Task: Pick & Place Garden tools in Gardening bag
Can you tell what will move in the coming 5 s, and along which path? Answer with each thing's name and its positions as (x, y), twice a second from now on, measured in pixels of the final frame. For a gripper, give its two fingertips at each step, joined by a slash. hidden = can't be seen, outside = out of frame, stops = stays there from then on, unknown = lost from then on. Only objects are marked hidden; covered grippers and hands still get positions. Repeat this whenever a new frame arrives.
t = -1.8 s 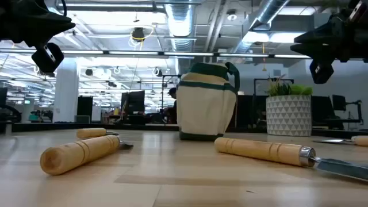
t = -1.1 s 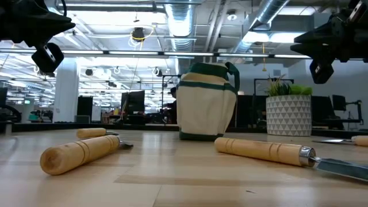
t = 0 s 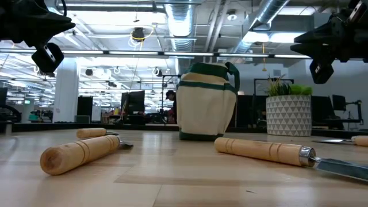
robot's left gripper: (72, 23)/(72, 23) (76, 25)/(76, 25) (78, 12)/(78, 12) outside outside outside outside (6, 3)/(7, 3) outside outside outside

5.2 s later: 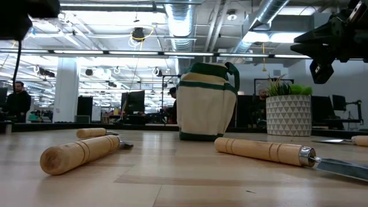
red fabric glove: hidden hidden hidden (130, 18) (181, 18) (202, 34) (203, 41) hidden hidden hidden hidden
robot's left gripper: outside outside outside (140, 22)/(141, 22) (186, 8)/(186, 7) (207, 31)/(207, 30) (206, 35)/(209, 32) (202, 40)/(212, 29) (180, 16)/outside (96, 49)/(113, 38) (91, 85)/(108, 84)

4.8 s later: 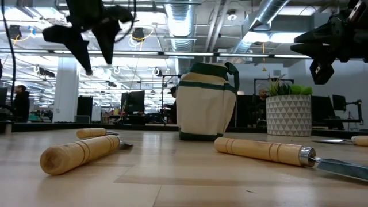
wooden-handled garden trowel: (97, 133) (97, 133) (97, 133) (99, 133) (100, 132) (101, 131) (131, 136) stops
robot's left gripper: (91, 71)/(109, 67) (94, 99)/(111, 99) (90, 121)/(108, 120) (92, 128)/(111, 126) (87, 137)/(101, 137) (99, 130)/(100, 130) (119, 79)/(119, 79) (116, 69)/(122, 63) (109, 70)/(132, 50) (89, 67)/(117, 52) (107, 107)/(134, 98)

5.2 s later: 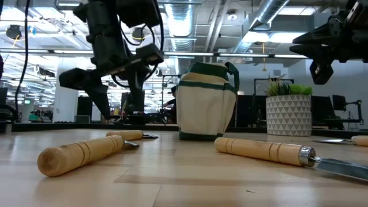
wooden-handled garden trowel: (131, 136) (131, 136) (131, 136) (128, 135) (107, 122) (121, 71) (134, 7) hidden hidden hidden (158, 1)
robot's left gripper: (111, 118)/(136, 110) (117, 135)/(142, 130) (120, 139)/(132, 137) (120, 140)/(121, 140) (100, 124)/(100, 124) (116, 69)/(116, 68) outside outside outside outside outside
robot's right gripper: (291, 43)/(289, 49) (291, 43)/(289, 49) (291, 43)/(289, 49) (291, 43)/(289, 49) (291, 43)/(289, 49) (291, 43)/(289, 49) (293, 24)/(291, 29) (278, 6)/(276, 10) outside outside outside

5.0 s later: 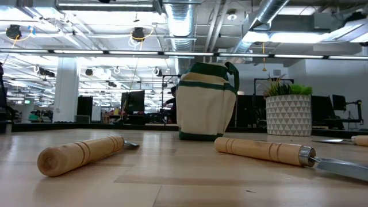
wooden-handled garden trowel: (158, 1) (166, 2) (173, 4) (179, 8) (188, 9) (186, 8) (165, 12) (165, 29) (172, 45) (177, 54) (179, 62)
robot's right gripper: outside outside outside outside outside outside outside outside/(156, 2) (166, 14)/(165, 18) (171, 24)/(170, 27) (166, 36)/(165, 39)

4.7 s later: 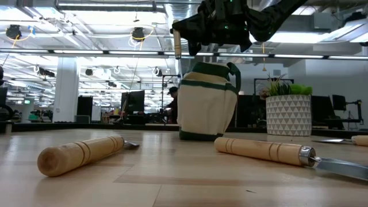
wooden-handled garden trowel: (179, 56) (179, 66) (178, 76) stops
robot's left gripper: outside outside outside outside outside (128, 14)/(128, 13) (124, 35)/(125, 27) (128, 21)/(129, 13) (129, 12)/(129, 3) (130, 7)/outside outside
robot's right gripper: (171, 24)/(170, 27) (164, 42)/(163, 45) (166, 49)/(165, 51) (169, 46)/(165, 53) (186, 13)/(183, 25) (205, 33)/(209, 44) (272, 78)/(280, 84) (353, 86)/(362, 85) outside (301, 85)/(312, 105) (237, 83)/(259, 106)

